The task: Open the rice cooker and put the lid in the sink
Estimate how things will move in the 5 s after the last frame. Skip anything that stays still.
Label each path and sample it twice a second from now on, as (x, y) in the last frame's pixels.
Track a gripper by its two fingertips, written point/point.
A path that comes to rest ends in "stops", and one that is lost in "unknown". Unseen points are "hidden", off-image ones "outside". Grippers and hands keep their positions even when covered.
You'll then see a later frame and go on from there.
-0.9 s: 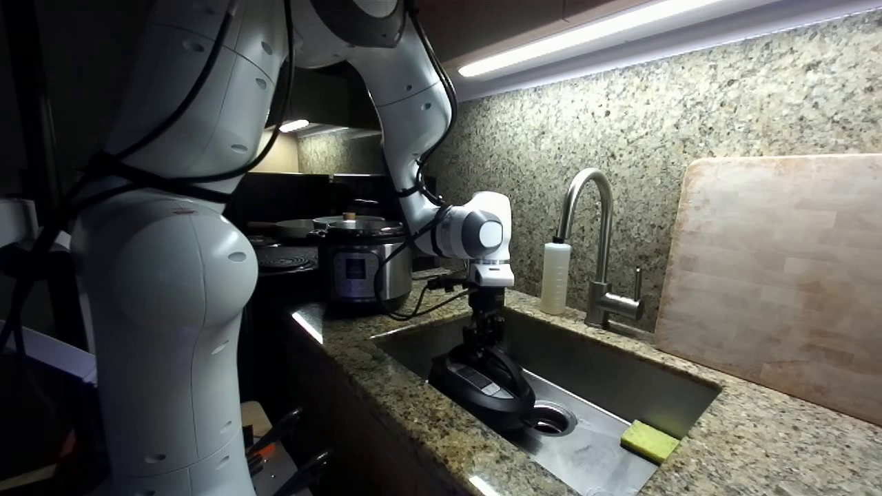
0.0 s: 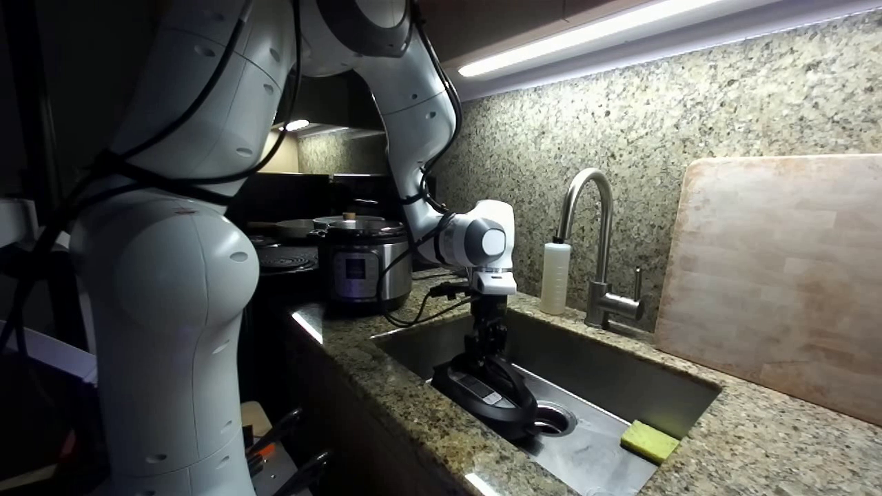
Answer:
gripper: (485, 376)/(487, 375) (482, 373)/(484, 372) (482, 373)/(484, 372) (482, 373)/(484, 372) (482, 373)/(484, 372) (477, 385)/(488, 379) (477, 382)/(499, 372) (478, 375)/(501, 364) (482, 366)/(503, 354) (483, 353)/(503, 341) (476, 340)/(493, 328)

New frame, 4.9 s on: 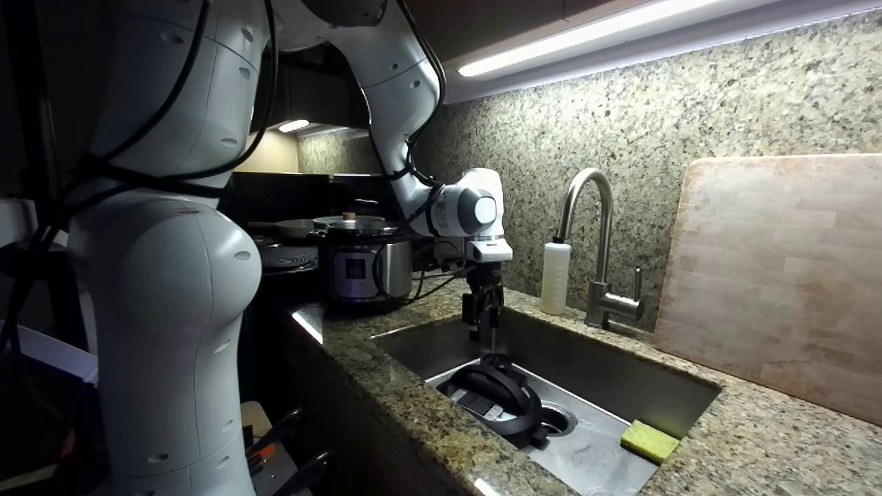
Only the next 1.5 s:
gripper: (477, 342)/(495, 329) (470, 333)/(485, 321) (469, 325)/(483, 313) (468, 325)/(482, 314)

